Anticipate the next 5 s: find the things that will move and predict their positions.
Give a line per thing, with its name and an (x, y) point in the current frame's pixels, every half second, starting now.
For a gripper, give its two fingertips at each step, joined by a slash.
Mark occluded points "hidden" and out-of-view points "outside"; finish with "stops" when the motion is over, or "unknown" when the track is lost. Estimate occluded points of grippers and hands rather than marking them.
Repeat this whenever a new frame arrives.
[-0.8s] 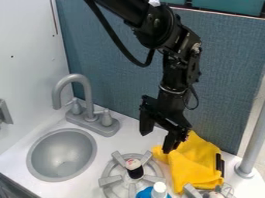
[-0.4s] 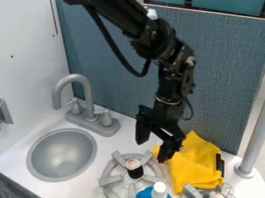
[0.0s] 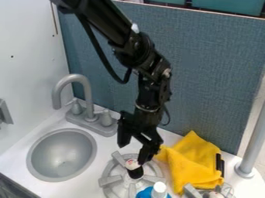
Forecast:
toy sushi roll: (135, 169) (135, 169) (135, 169) (134, 168) (117, 167) (94, 170) (72, 185) (73, 186) (75, 186) stops
black robot gripper: (122, 146)/(142, 163) (116, 156)/(134, 174) (116, 161)/(135, 177) (121, 166)/(136, 176) (105, 167)/(120, 175) (81, 172)/(96, 180) (59, 186)/(74, 195) (61, 188)/(75, 196) (62, 190)/(80, 196) (66, 167)/(89, 178) (70, 144)/(94, 159)

